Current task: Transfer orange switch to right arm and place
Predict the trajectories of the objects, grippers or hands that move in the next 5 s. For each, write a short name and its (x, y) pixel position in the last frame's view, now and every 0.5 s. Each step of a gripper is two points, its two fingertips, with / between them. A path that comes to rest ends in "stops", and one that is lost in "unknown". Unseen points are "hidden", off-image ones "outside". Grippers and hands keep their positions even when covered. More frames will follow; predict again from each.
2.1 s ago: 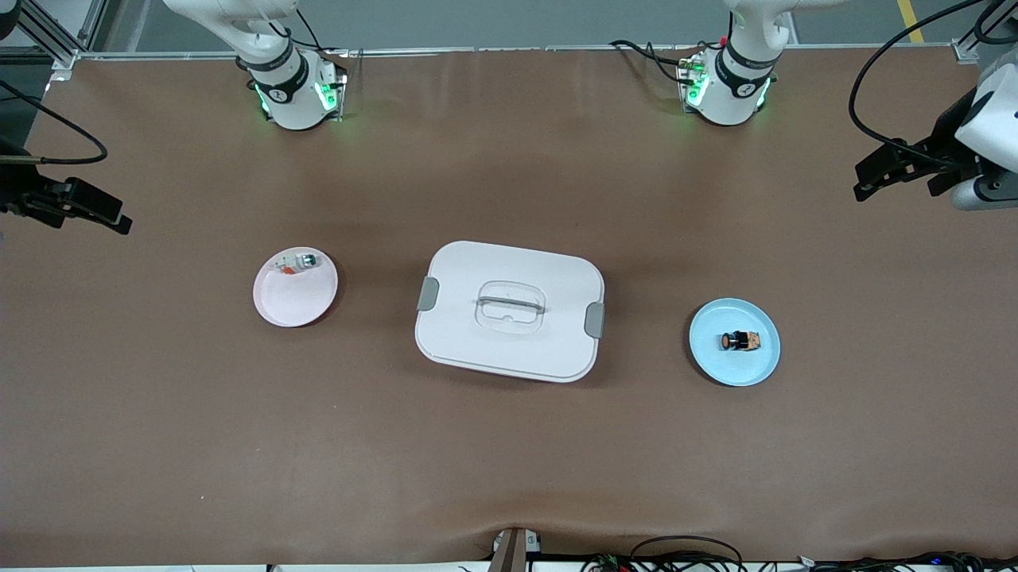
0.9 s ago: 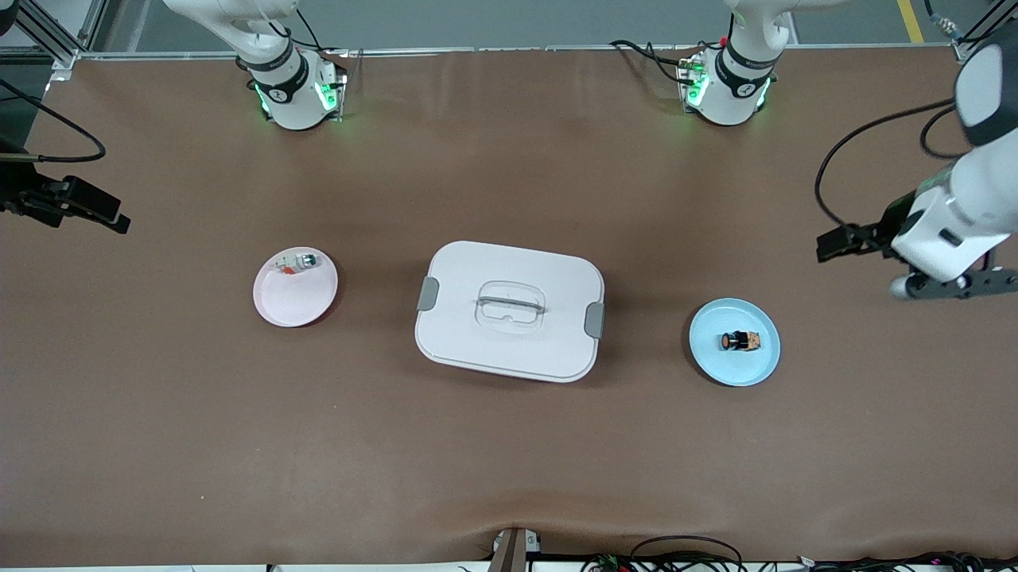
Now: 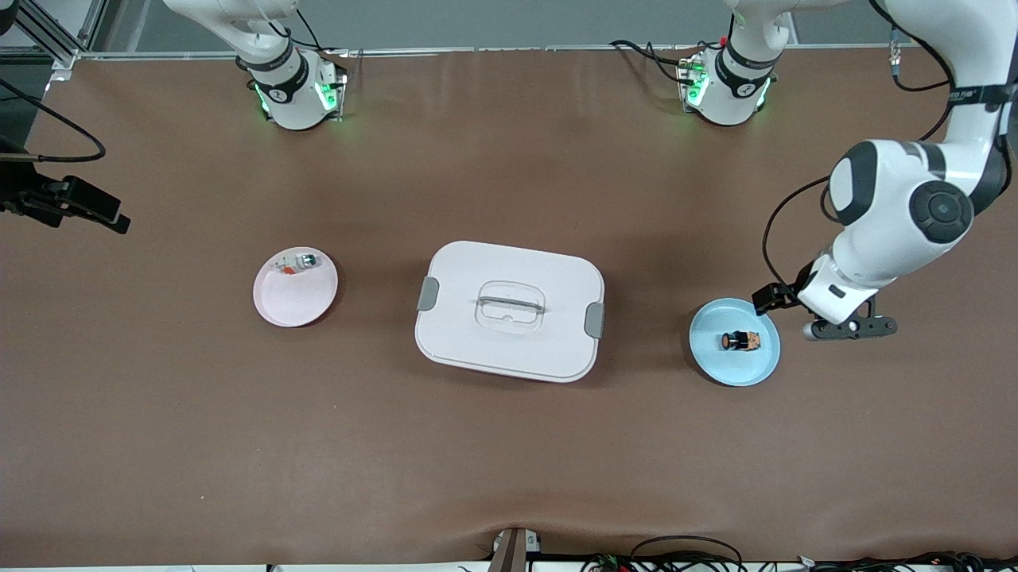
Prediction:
orange and black switch: (741, 340) (741, 340) (741, 340) (741, 340) (741, 340) (766, 329) (751, 309) (694, 290) (620, 270) (556, 248) (510, 215)
robot's left gripper: (759, 312)/(807, 309) (741, 336)/(785, 334) (726, 346)/(767, 344) (722, 347)/(761, 345) (728, 348)/(758, 346) (751, 339)/(785, 337) (739, 317)/(775, 310) (682, 303)/(714, 287) (609, 289)/(629, 258) (552, 279)/(560, 240) (503, 243)/(508, 203)
robot's right gripper: (62, 221)/(124, 227) (62, 221)/(124, 227) (62, 221)/(124, 227) (62, 221)/(124, 227) (62, 221)/(124, 227) (59, 225)/(121, 231) (49, 228)/(113, 231) (39, 222)/(103, 223) (107, 214)/(159, 214) (232, 232)/(266, 223) (342, 244)/(369, 235)

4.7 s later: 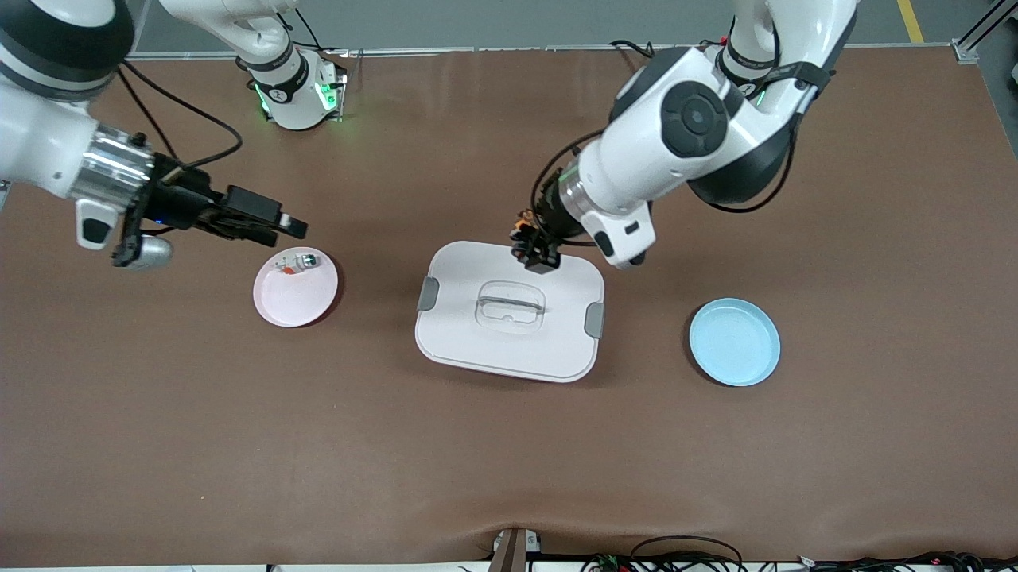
orange and black switch: (525, 227) (501, 208) (498, 203) (498, 203) (498, 204) (498, 206) (495, 219) (492, 237) (461, 251) (406, 265) (352, 273)
robot's left gripper: (524, 260)/(532, 221) (500, 240)/(503, 200) (496, 238)/(499, 197) (495, 240)/(498, 200) (496, 243)/(498, 202) (496, 243)/(498, 202) (500, 251)/(503, 202) (541, 265)/(549, 210) (639, 285)/(662, 235) (694, 286)/(741, 253) (783, 264)/(844, 245)
robot's right gripper: (276, 240)/(304, 232) (400, 235)/(428, 226) (444, 217)/(472, 206) (467, 216)/(496, 206) (488, 218)/(517, 210) (508, 219)/(520, 215) (511, 223)/(523, 220) (508, 232)/(521, 227) (474, 246)/(488, 238) (395, 265)/(409, 252) (338, 276)/(349, 261)

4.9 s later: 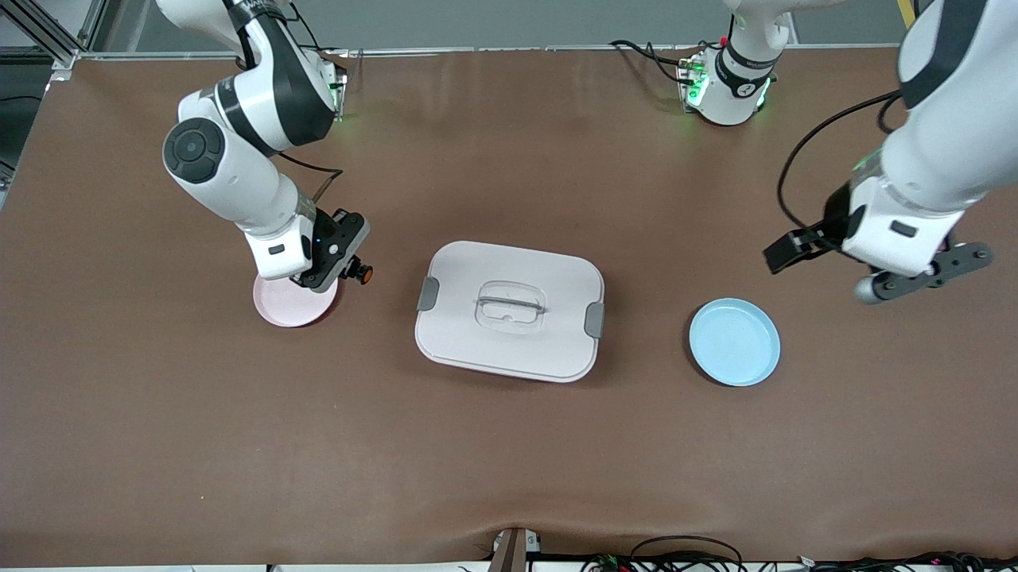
orange and black switch: (358, 272) (307, 283) (275, 284) (285, 284) (294, 284) (297, 288) stops
robot's left gripper: (775, 267)/(834, 246) (835, 245)/(901, 231) (849, 221)/(919, 210) (863, 191)/(933, 182) (853, 188)/(923, 181) (855, 188)/(924, 180) (867, 187)/(938, 182) (872, 187)/(943, 183) (872, 187)/(943, 183) (870, 189)/(941, 185) (865, 191)/(935, 188)
robot's right gripper: (342, 276)/(353, 261) (295, 293)/(303, 277) (266, 296)/(272, 282) (282, 290)/(286, 277) (289, 294)/(293, 280) (292, 297)/(296, 283) (292, 303)/(297, 285) (287, 311)/(297, 275) (271, 311)/(281, 271) (213, 308)/(230, 264) (143, 288)/(182, 251)

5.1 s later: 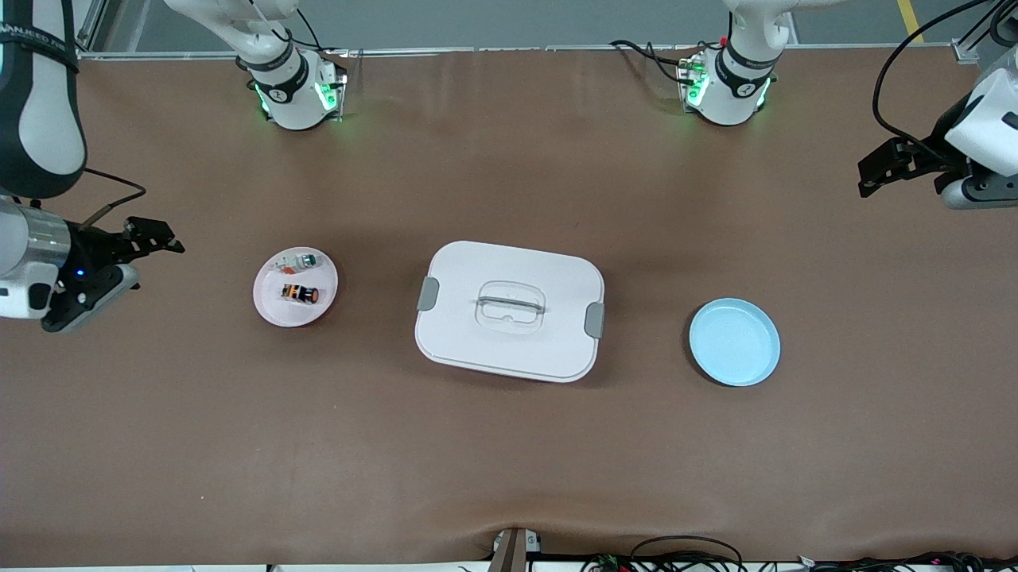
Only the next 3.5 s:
robot's right gripper: (138, 282)/(179, 248) (103, 242)/(159, 237) (67, 222)/(127, 229) (70, 218)/(133, 214) (77, 206)/(140, 201) (67, 216)/(135, 211) (48, 216)/(116, 214) (27, 212)/(95, 213)

